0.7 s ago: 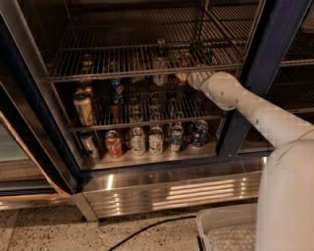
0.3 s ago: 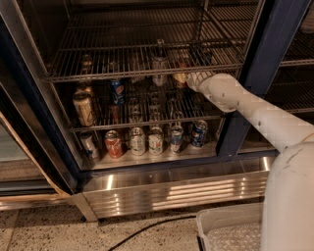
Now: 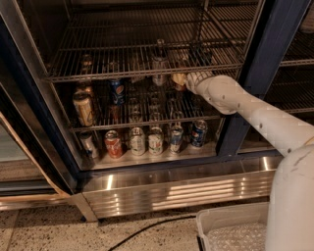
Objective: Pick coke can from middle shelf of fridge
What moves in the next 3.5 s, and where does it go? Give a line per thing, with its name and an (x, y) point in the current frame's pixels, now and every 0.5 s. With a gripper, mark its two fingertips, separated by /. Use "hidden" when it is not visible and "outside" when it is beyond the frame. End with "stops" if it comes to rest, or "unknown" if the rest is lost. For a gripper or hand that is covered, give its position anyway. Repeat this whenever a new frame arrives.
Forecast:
red coke can: (181, 75) (184, 80) (188, 83) (191, 85) (192, 86) (191, 93) (189, 101) (188, 105)
robot gripper: (172, 77)/(187, 71) (174, 80)/(189, 74) (177, 83)/(193, 76) (179, 84)/(195, 78) (181, 85)/(196, 78) (179, 94)/(194, 87) (177, 102)/(192, 93) (177, 107)/(191, 97)

